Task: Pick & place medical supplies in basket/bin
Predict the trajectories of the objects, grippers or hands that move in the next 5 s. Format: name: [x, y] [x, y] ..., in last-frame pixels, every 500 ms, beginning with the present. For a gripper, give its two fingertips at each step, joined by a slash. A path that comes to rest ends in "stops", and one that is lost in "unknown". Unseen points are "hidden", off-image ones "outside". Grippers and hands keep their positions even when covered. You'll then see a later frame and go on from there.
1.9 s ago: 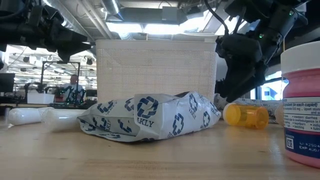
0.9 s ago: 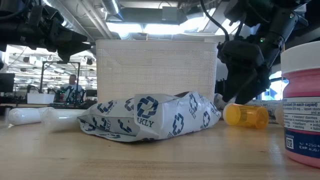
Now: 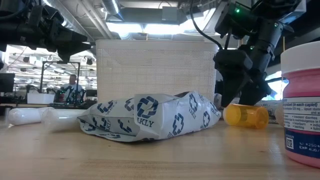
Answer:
orange pill bottle with white cap: [246, 116] [246, 116] [246, 116] [247, 116] [247, 116] [246, 116] [246, 116] [240, 100] [231, 73] [221, 47] [211, 29]
robot's left gripper: [91, 47]/[88, 40] [91, 47]/[88, 40] [91, 47]/[88, 40] [91, 47]/[88, 40] [91, 47]/[88, 40] [91, 47]/[88, 40] [91, 47]/[88, 40] [91, 47]/[88, 40] [91, 47]/[88, 40] [91, 46]/[88, 37] [90, 36]/[85, 26]
robot's right gripper: [222, 106]/[237, 115] [218, 102]/[232, 112] [223, 103]/[233, 113] [228, 112]/[236, 118] [232, 113]/[238, 119] [233, 114]/[237, 118] [234, 114]/[237, 118] [234, 114]/[237, 118] [228, 104]/[230, 109] [204, 36]/[200, 48] [205, 34]/[199, 43]

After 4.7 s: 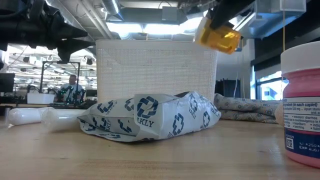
orange pill bottle with white cap: [218, 36] [207, 24] [197, 13] [186, 1] [186, 2] [188, 2] [189, 2] [188, 1] [189, 1] stops
robot's left gripper: [91, 44]/[88, 35] [88, 17]/[79, 10] outside outside outside/[159, 6] outside outside outside outside/[189, 0] outside outside
robot's right gripper: [210, 28]/[203, 40] [200, 29]/[195, 40] [189, 10]/[184, 24] outside outside/[180, 3] outside/[182, 5] outside/[181, 2] outside/[180, 1] outside/[182, 1] stops

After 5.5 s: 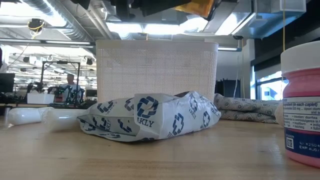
orange pill bottle with white cap: [191, 4] [188, 4] [181, 7] [166, 3] [160, 37] hidden hidden hidden hidden hidden hidden
robot's left gripper: outside outside/[190, 2] [182, 2]/[181, 5] outside [160, 32]/[164, 29] [149, 73]/[154, 72] [144, 94]/[148, 94] [143, 95]/[147, 95] [144, 94]/[148, 95] [165, 54]/[170, 52] [159, 2]/outside
robot's right gripper: outside/[181, 4] outside/[180, 5] outside/[203, 17] outside/[233, 24] [258, 34]/[243, 54] [256, 34]/[242, 52] [257, 35]/[242, 52] [257, 35]/[242, 53] [257, 35]/[242, 53] [256, 34]/[242, 53] [262, 42]/[245, 58]

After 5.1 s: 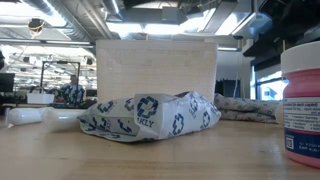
pink medicine bottle with white cap: [309, 105] [309, 105] [309, 105] [309, 105] [309, 105] [308, 104] [290, 55] [245, 21] [187, 19] hidden hidden
robot's left gripper: outside outside outside outside outside outside outside outside outside outside [102, 1]/outside
robot's right gripper: [261, 37]/[244, 54] outside/[227, 22] outside/[221, 19] outside/[248, 39] outside/[271, 78] outside/[278, 79] [317, 30]/[279, 54] outside outside/[176, 0] [161, 53]/[162, 54] [154, 78]/[155, 79]

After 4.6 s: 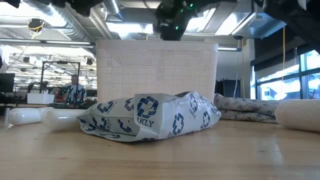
robot's left gripper: outside [102, 1]/outside [102, 1]/outside [102, 1]/outside outside [101, 5]/outside outside [89, 31]/[81, 20] [68, 58]/[68, 50] [56, 96]/[65, 92] [38, 115]/[50, 114]
robot's right gripper: [160, 61]/[161, 61] [154, 82]/[154, 82] [153, 88]/[154, 88] [152, 87]/[153, 88] [152, 49]/[155, 53] outside/[163, 4] outside/[189, 3] [251, 7]/[247, 29] [253, 14]/[248, 34] [256, 15]/[246, 32] [259, 19]/[245, 33]

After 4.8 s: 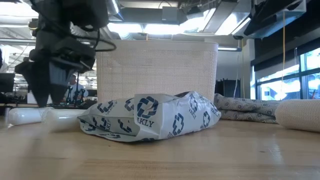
white wrapped gauze roll: [32, 116] [36, 103] [91, 53] [158, 9] hidden hidden hidden hidden hidden hidden hidden
robot's left gripper: [44, 107]/[57, 104] [30, 121]/[37, 122] [93, 63]/[94, 59] [161, 11]/[163, 8] [177, 55]/[179, 53] [181, 86]/[183, 85] [179, 89]/[184, 87] [181, 72]/[186, 68] [170, 13]/[172, 8] [157, 8]/[158, 2] [157, 8]/[158, 2]
robot's right gripper: [258, 18]/[246, 33] [261, 20]/[246, 33] [261, 21]/[246, 34] [261, 21]/[246, 34] [261, 21]/[246, 33] [261, 21]/[246, 34] [262, 22]/[248, 36] [270, 35]/[262, 48] outside outside outside

